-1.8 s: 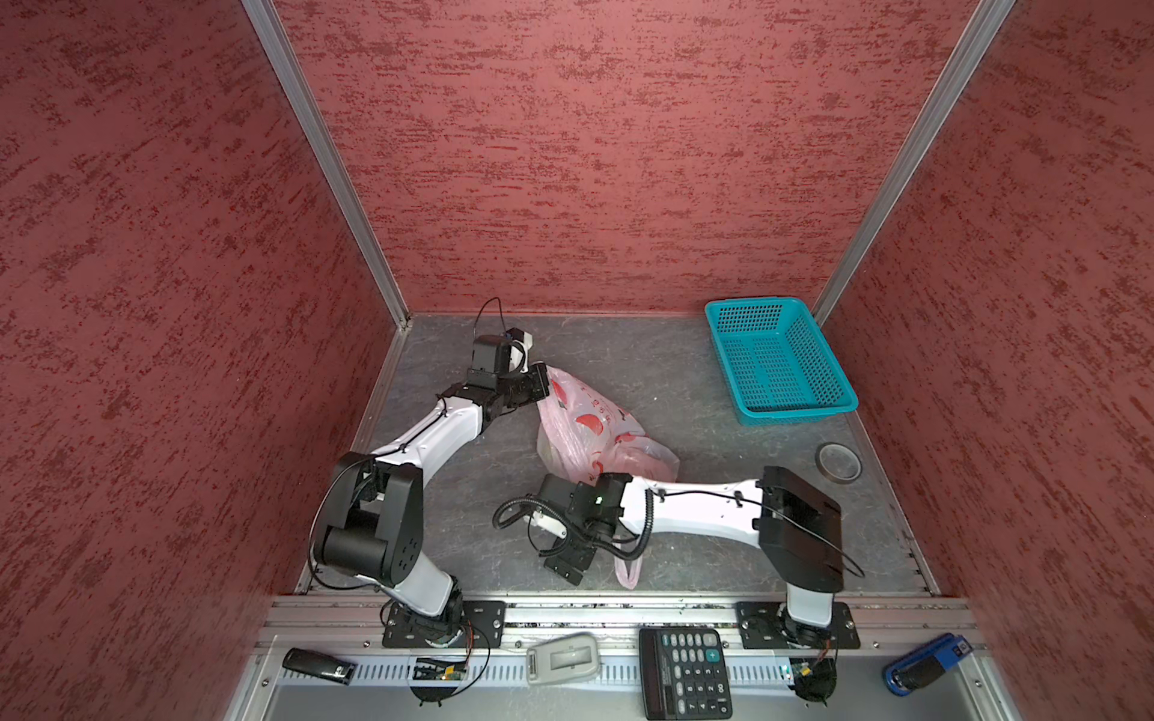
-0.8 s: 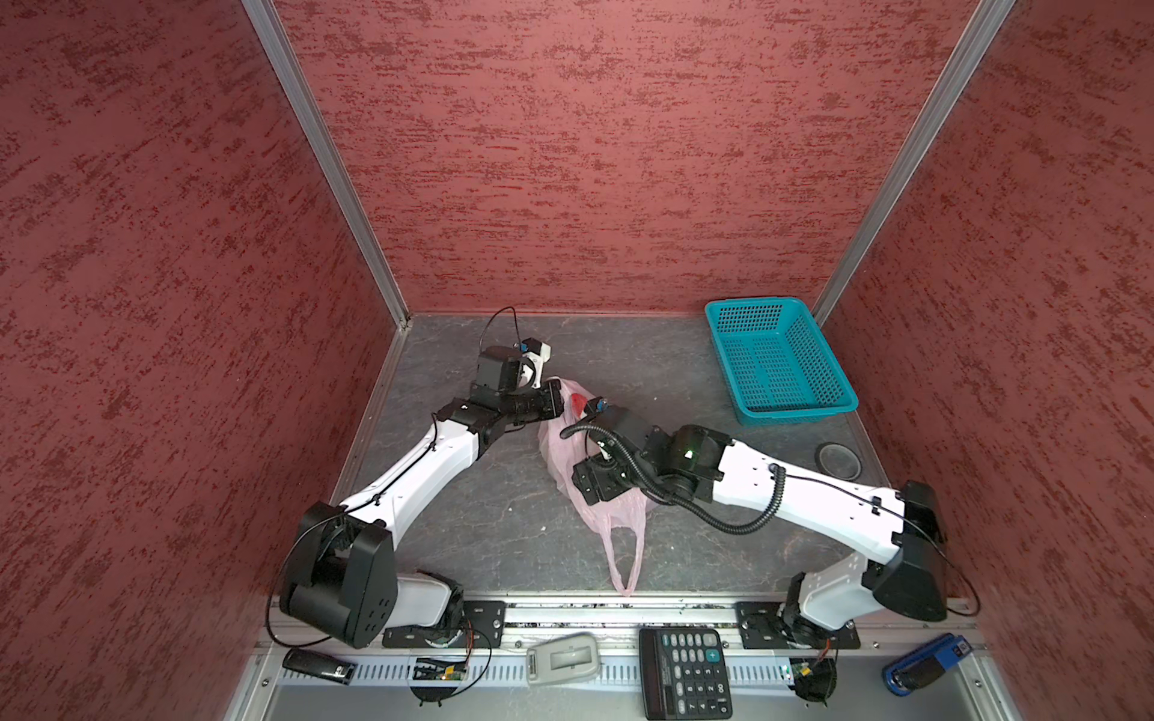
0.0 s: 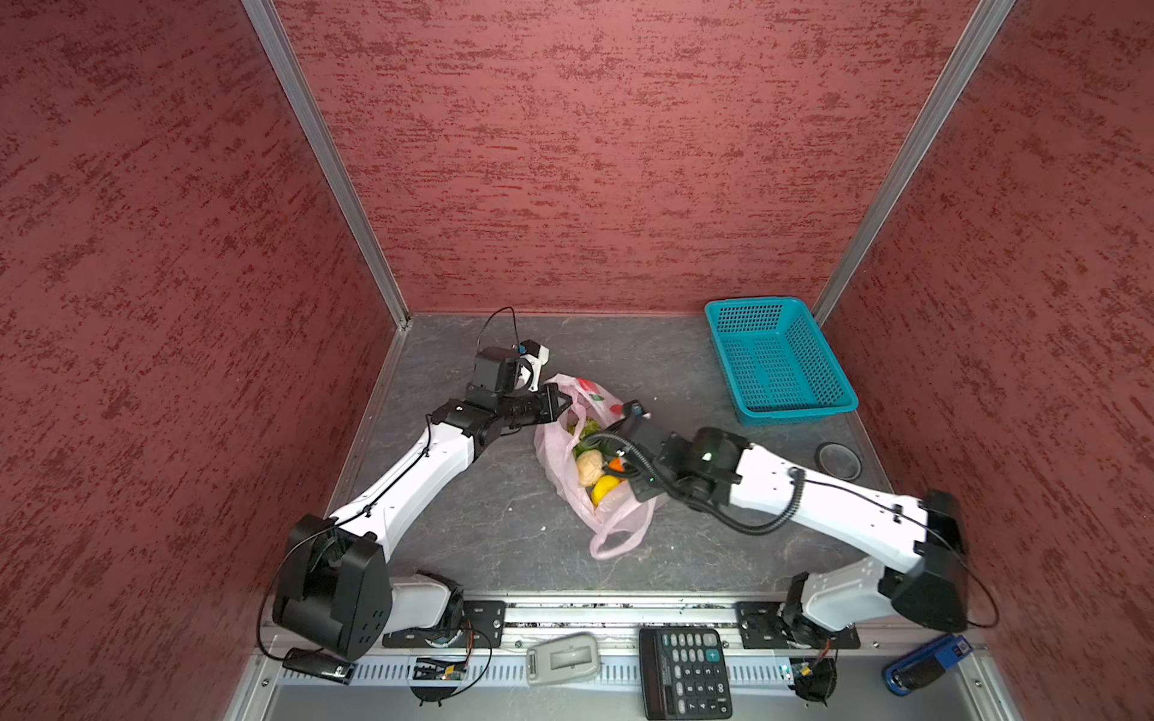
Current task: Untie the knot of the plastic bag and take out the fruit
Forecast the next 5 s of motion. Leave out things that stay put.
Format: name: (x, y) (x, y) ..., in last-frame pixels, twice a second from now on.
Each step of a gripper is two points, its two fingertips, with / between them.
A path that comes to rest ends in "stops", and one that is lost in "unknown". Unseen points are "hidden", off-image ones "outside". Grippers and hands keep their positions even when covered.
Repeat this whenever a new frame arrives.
pink plastic bag: (597, 463) (627, 470) (631, 466) (629, 465) (624, 463) (625, 454) (628, 447) (630, 457) (634, 460) (641, 470) (644, 475)
yellow lemon: (606, 488) (629, 497) (631, 497) (631, 499) (630, 495) (639, 486) (641, 484) (645, 491) (646, 498) (661, 500) (671, 503)
beige round fruit: (590, 467) (606, 483) (607, 482) (609, 481) (606, 484) (614, 478) (618, 475) (616, 481) (615, 486) stops
orange: (617, 465) (637, 476) (637, 476) (637, 476) (635, 473) (637, 463) hidden (640, 467) hidden (647, 467) (647, 467)
bumpy light green fruit: (584, 434) (600, 452) (600, 455) (600, 460) (602, 452) (601, 453) (603, 455) (605, 457) (607, 455) (611, 464) (615, 466)
dark green avocado: (604, 443) (626, 449) (629, 446) (626, 445) (626, 444) (622, 440) hidden (626, 443) (624, 443) (630, 447) (633, 449)
robot's left gripper: (571, 401)/(571, 401) (584, 439)/(585, 439) (586, 427)/(587, 427) (587, 426)/(587, 426) (595, 452)/(595, 451) (597, 431)/(598, 431) (589, 424)/(589, 423) (591, 464)/(591, 464) (593, 461)/(594, 461) (595, 469)/(595, 469) (599, 479)/(599, 479)
robot's right gripper: (643, 466)/(644, 466) (712, 455)/(714, 455) (662, 421)/(705, 418) (608, 468)/(647, 464) (638, 388)/(676, 398) (615, 423)/(657, 422) (622, 464)/(665, 458) (656, 479)/(701, 476) (625, 475)/(669, 475) (638, 491)/(684, 492) (644, 486)/(690, 492)

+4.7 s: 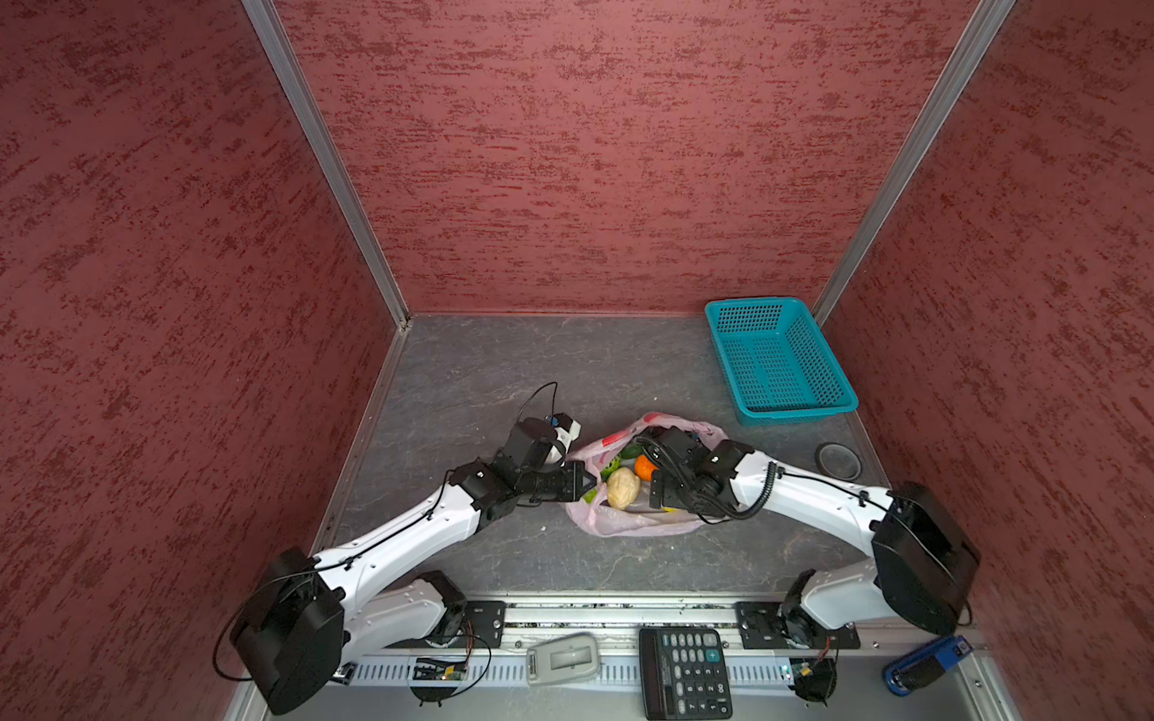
yellow lemon: (669, 501) (668, 502) (662, 501) (660, 502) (649, 492) (632, 457) (689, 379) (756, 368) (759, 379) (754, 382) hidden
robot's left gripper: (595, 482)/(596, 482) (603, 470)/(604, 470) (607, 471)/(608, 471) (609, 470)/(610, 470) (610, 465)/(611, 465) (610, 464)/(610, 464) (610, 463)/(610, 463) (610, 462)/(611, 462) stops
robot's right gripper: (656, 498)/(701, 504) (639, 476)/(685, 483) (645, 492)/(689, 497) (647, 491)/(673, 494) (630, 490)/(656, 490) (619, 458)/(645, 458) (683, 372)/(709, 379) (757, 353)/(779, 366) (752, 370)/(776, 384) (749, 358)/(786, 378) (707, 356)/(746, 371)

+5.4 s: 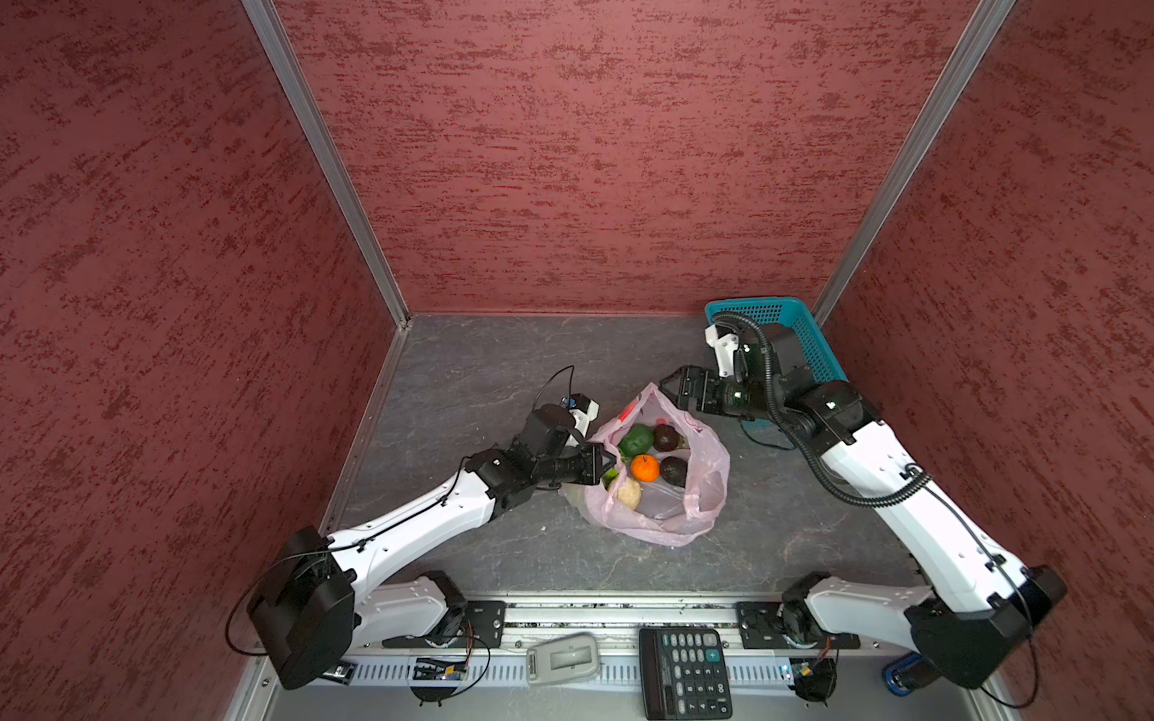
beige round fruit: (626, 492) (625, 492) (625, 494) (626, 494) hidden (615, 505) (622, 469) (715, 393) (775, 384) (779, 381) hidden
robot's right gripper: (659, 386)/(699, 392) (615, 456)/(655, 450) (624, 490)/(660, 486) (611, 489)/(647, 486) (613, 496)/(639, 495) (600, 493)/(627, 490) (611, 463)/(641, 459) (706, 373)/(735, 381) (771, 369)/(793, 385) (774, 361)/(800, 378) (770, 357)/(802, 376)

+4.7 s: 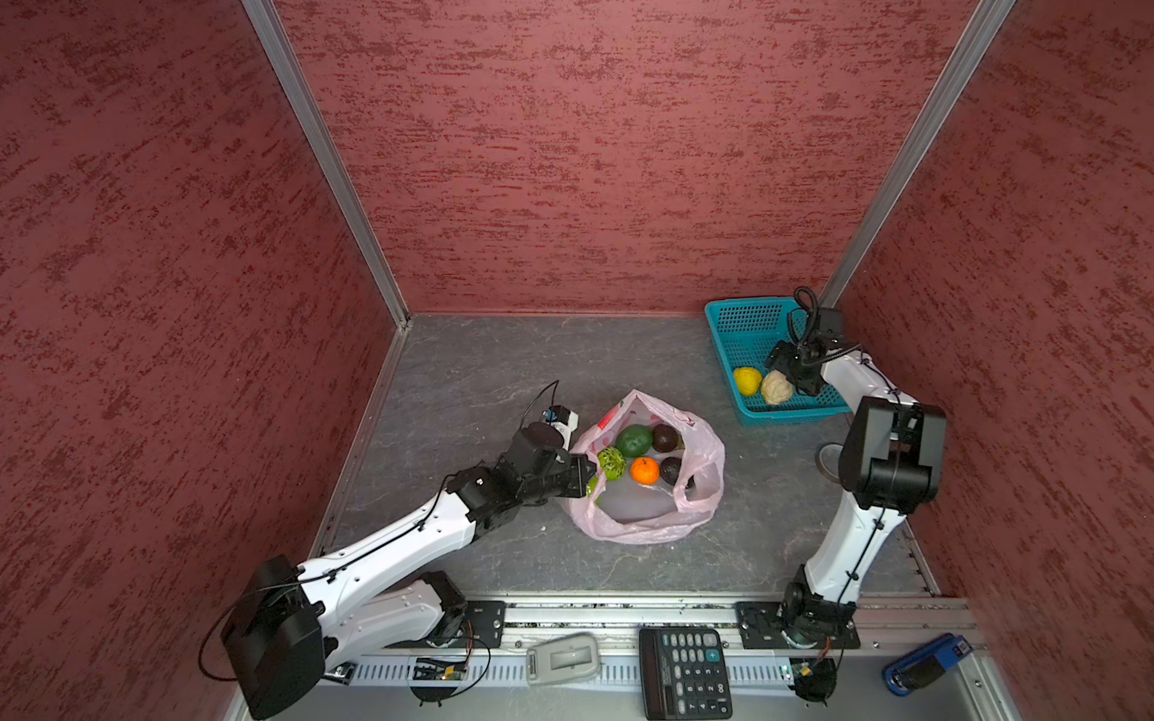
orange: (646, 470) (646, 470) (646, 470) (646, 470) hidden hidden (646, 474) hidden hidden (627, 454) (651, 415)
robot's right gripper: (772, 362)/(803, 381) (745, 347)/(778, 364) (668, 385)/(703, 391) (618, 454)/(657, 444) (625, 496)/(657, 481) (622, 491)/(655, 479) (630, 465)/(663, 459) (632, 467)/(657, 463) (626, 468)/(650, 464) (622, 465)/(647, 461) (627, 415)/(654, 413)

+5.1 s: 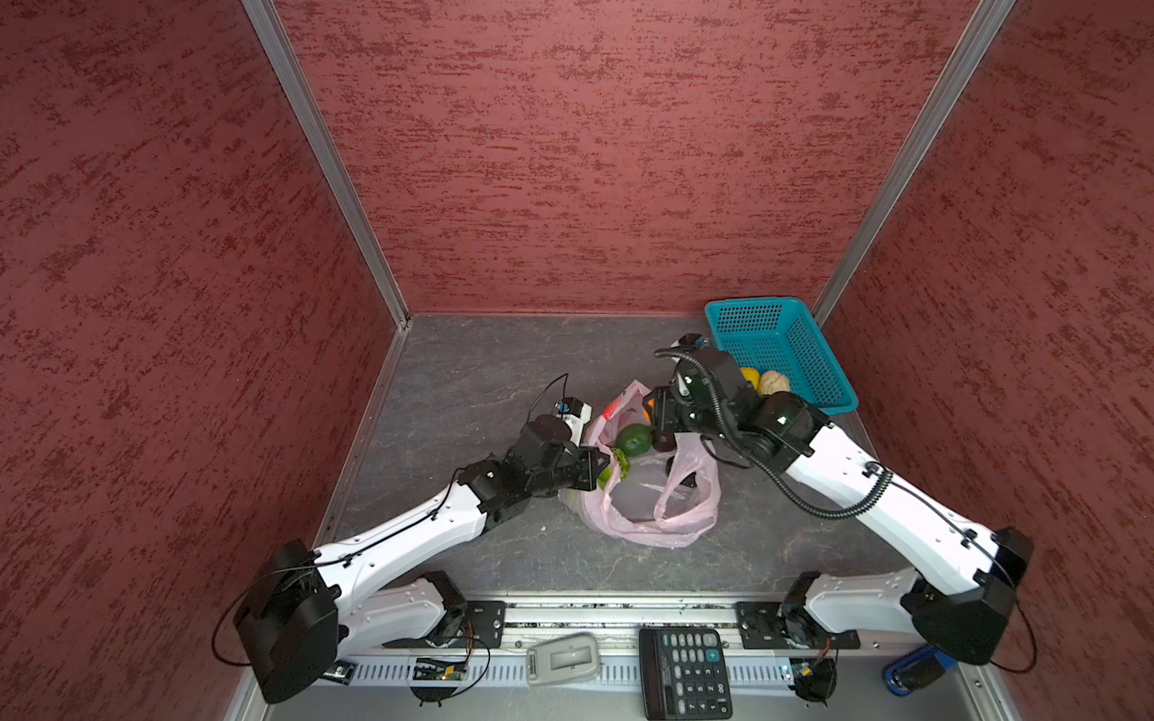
orange: (656, 406) (700, 396) (743, 386) (758, 392) (754, 402) stops
robot's right gripper: (646, 400)/(672, 401) (748, 357)/(773, 367) (755, 365)/(776, 375) (749, 369)/(780, 383) (748, 366)/(781, 381) (704, 385)/(740, 394) (628, 440)/(664, 439) (617, 480)/(655, 474) (607, 493)/(645, 487) (597, 474)/(636, 475) (605, 472)/(633, 474)

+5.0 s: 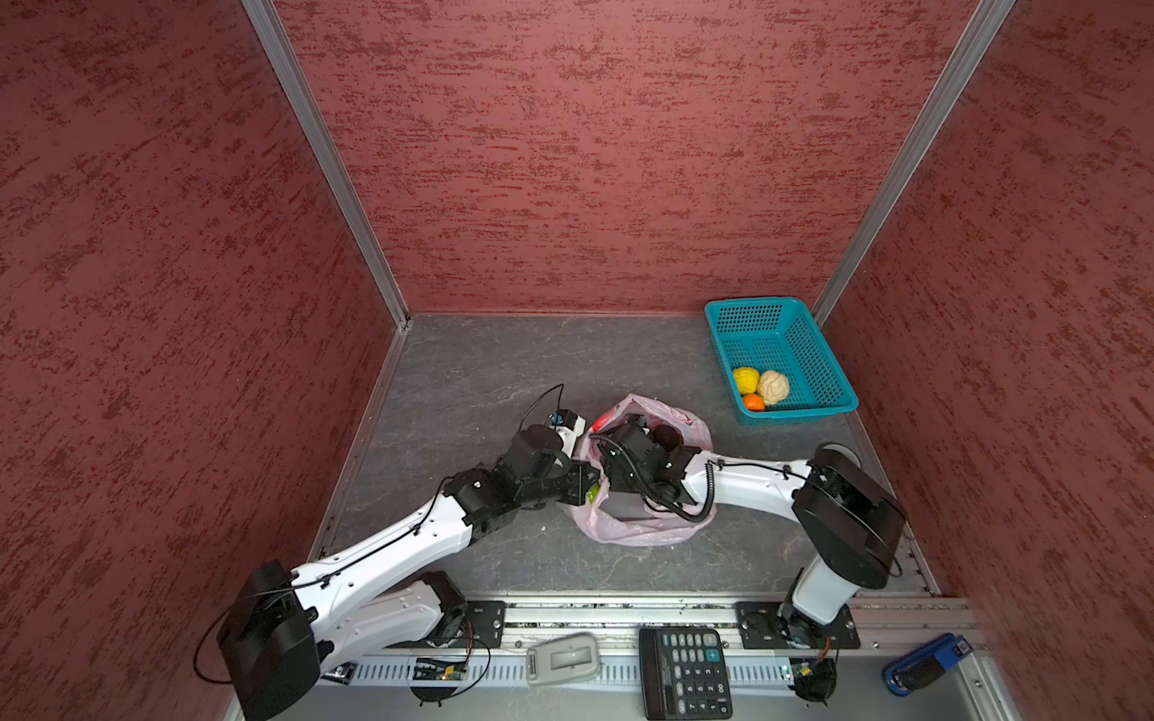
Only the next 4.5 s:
bumpy light green fruit: hidden hidden hidden (674, 388) (767, 375) (798, 379) (801, 386) (803, 392) hidden (804, 391)
robot's right gripper: (605, 472)/(633, 474) (607, 471)/(637, 472) (610, 448)/(640, 448) (662, 389)/(692, 395) (764, 364)/(791, 380) (795, 363)/(819, 381) (787, 372)/(823, 395) (790, 365)/(827, 389) (714, 363)/(754, 375) (620, 435)/(661, 433)

